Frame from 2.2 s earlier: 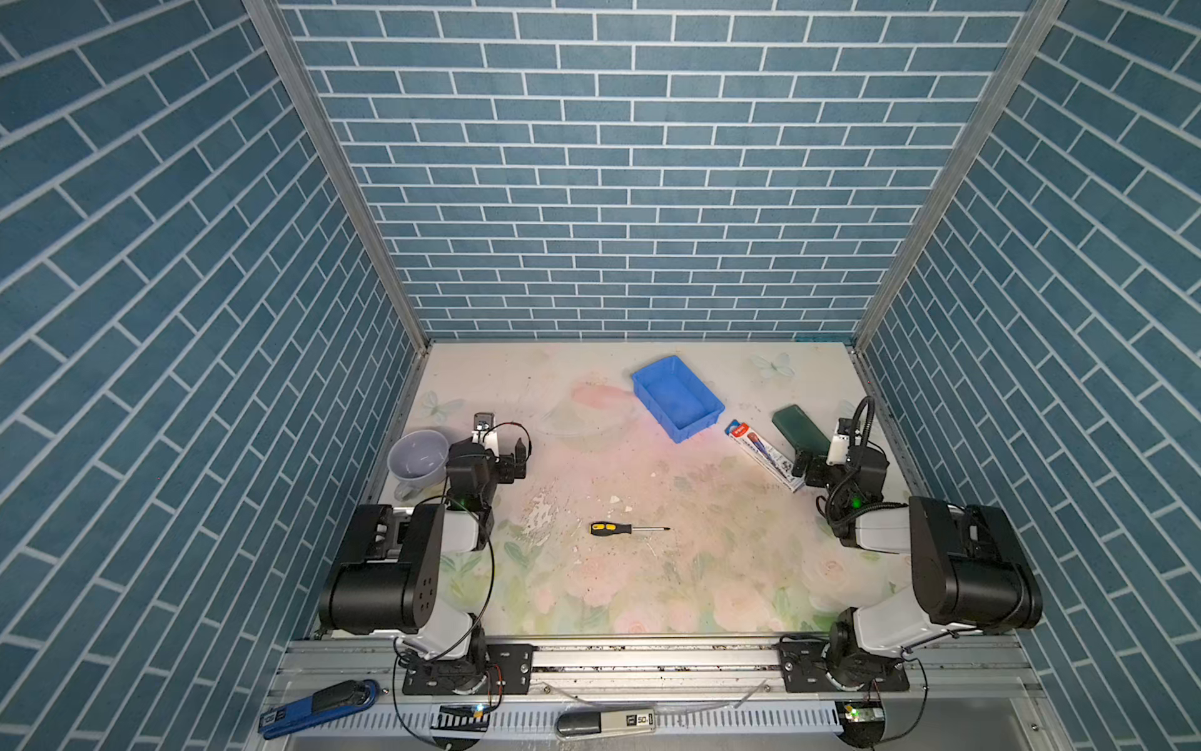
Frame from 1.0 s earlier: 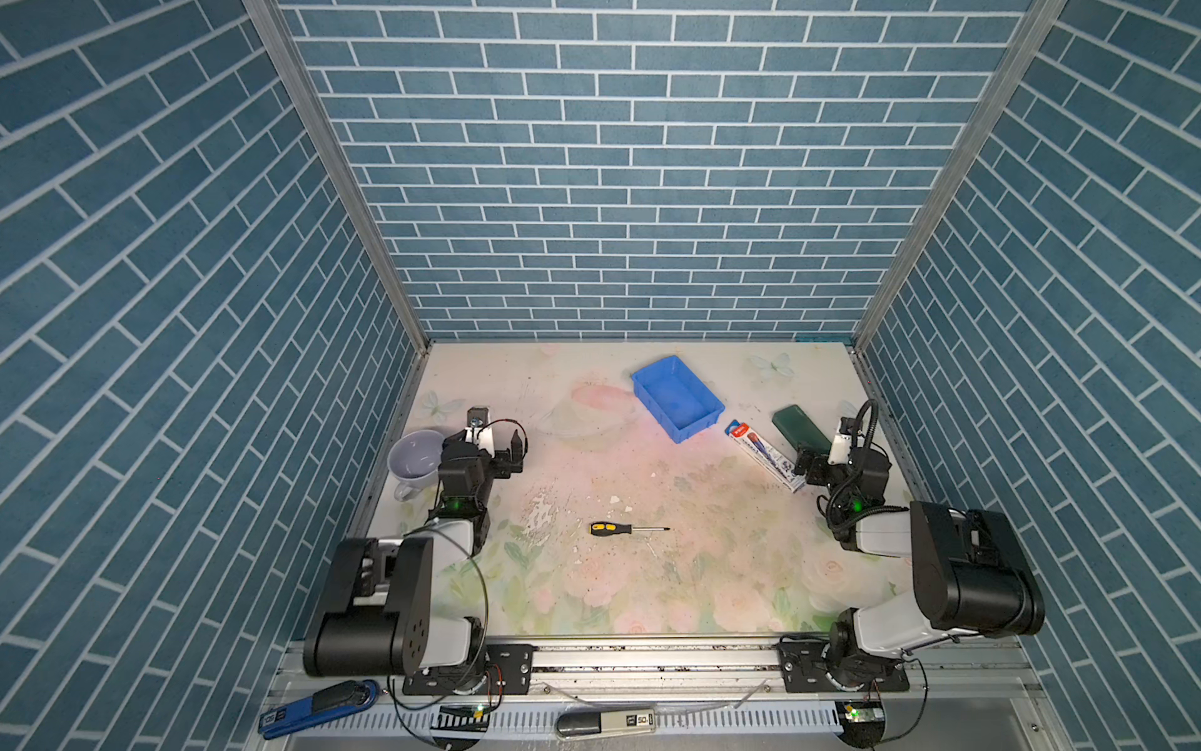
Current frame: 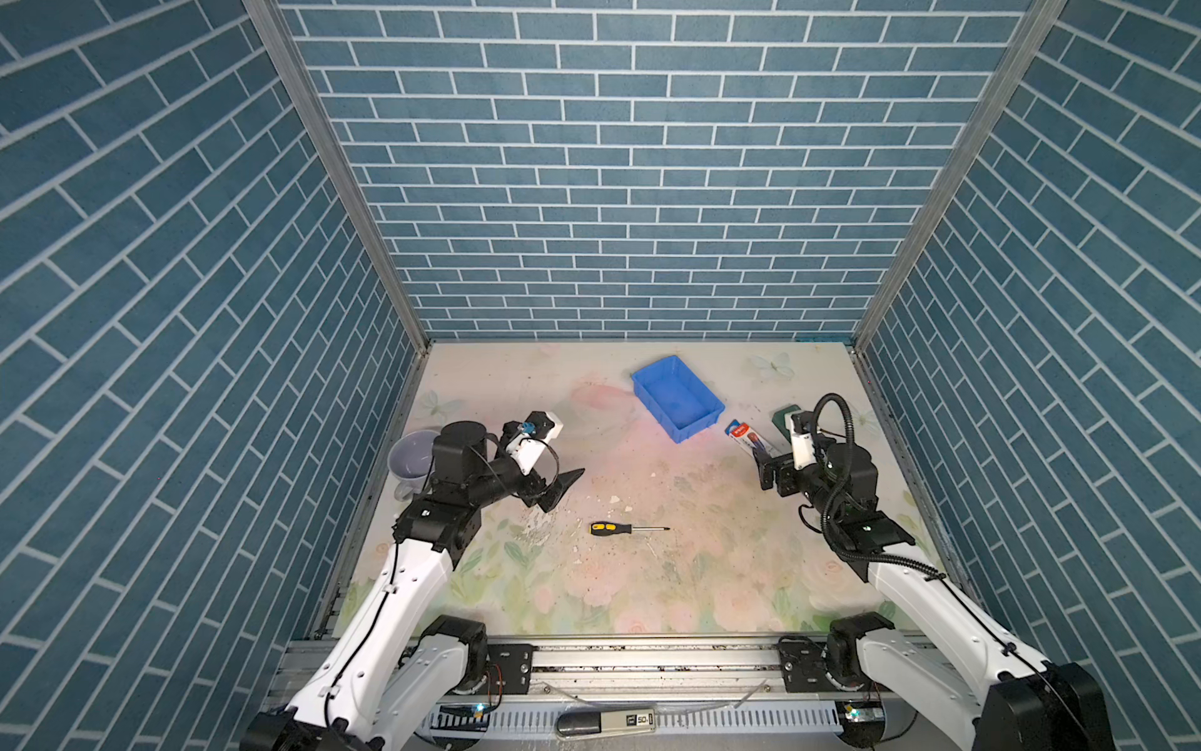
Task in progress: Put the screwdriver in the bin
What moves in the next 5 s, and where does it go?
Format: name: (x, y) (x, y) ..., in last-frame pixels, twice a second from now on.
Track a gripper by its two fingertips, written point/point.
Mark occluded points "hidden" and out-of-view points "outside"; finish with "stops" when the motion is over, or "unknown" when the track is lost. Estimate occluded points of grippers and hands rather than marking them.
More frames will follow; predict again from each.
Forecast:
black and yellow screwdriver: (629, 528) (629, 528) (629, 528) (629, 528) (630, 528) (640, 507) (659, 458) (683, 427) (687, 418) stops
left gripper: (548, 451)/(584, 469) (592, 500)/(603, 526) (610, 517)/(608, 543) (609, 520)/(609, 541) (609, 522)/(609, 535) (619, 506)/(622, 517) (640, 469)/(649, 478) (666, 448)/(677, 455) (674, 442)/(686, 448) stops
right gripper: (754, 449)/(801, 437) (726, 481)/(766, 463) (717, 499)/(756, 480) (718, 503)/(757, 481) (719, 503)/(758, 481) (718, 482)/(755, 461) (711, 445)/(744, 427) (699, 436)/(723, 423) (689, 434)/(709, 422) (688, 435)/(706, 422) (686, 436)/(697, 425)

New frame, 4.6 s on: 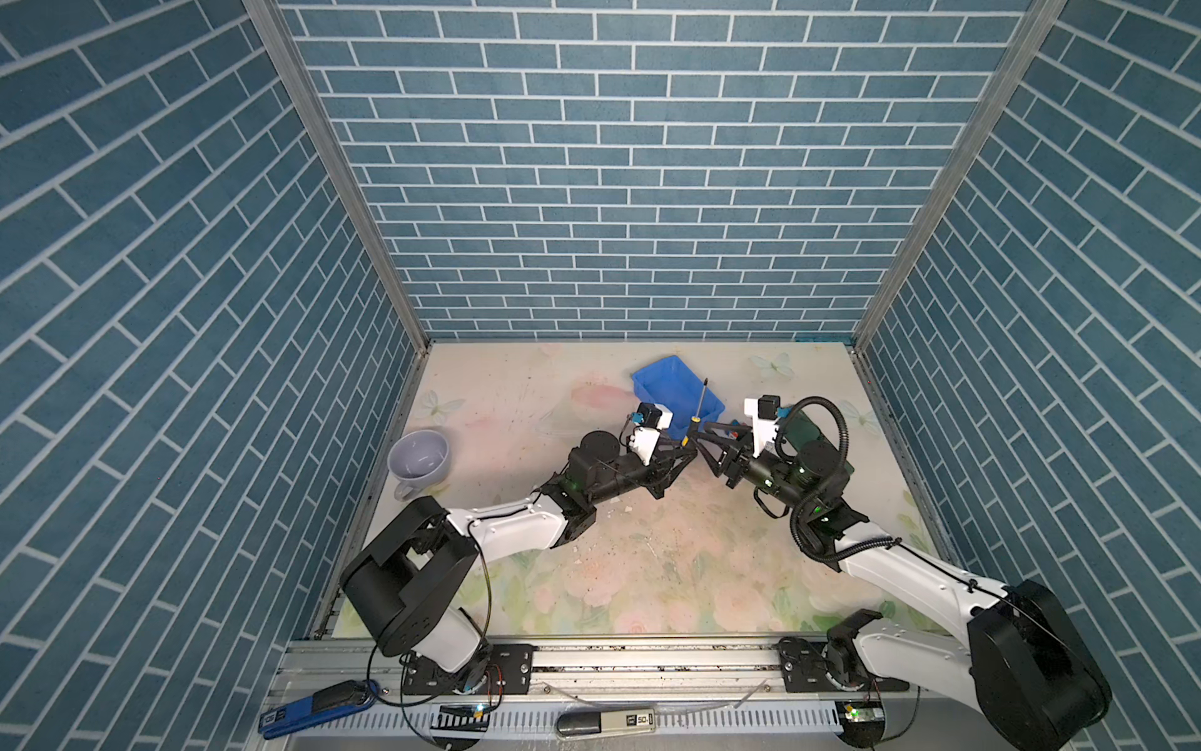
black and yellow screwdriver: (694, 419) (694, 422) (700, 415) (696, 387) (694, 378) (685, 385) (683, 393) stops
left gripper: (681, 441)/(694, 449) (676, 443)/(692, 454) (653, 456)/(689, 483) (625, 479)/(659, 505) (619, 484)/(651, 511) (617, 484)/(649, 512) (616, 484)/(649, 511) (585, 468)/(626, 489) (528, 447)/(583, 461) (482, 446)/(541, 453) (466, 446)/(524, 447)
right gripper: (689, 436)/(706, 422) (685, 436)/(694, 426) (689, 430)/(700, 422) (691, 402)/(702, 396) (690, 393)/(701, 387) (683, 398)/(694, 395) (679, 402)/(696, 399) (680, 402)/(703, 393) (712, 416)/(749, 406) (761, 439)/(811, 434) (789, 452)/(843, 449)

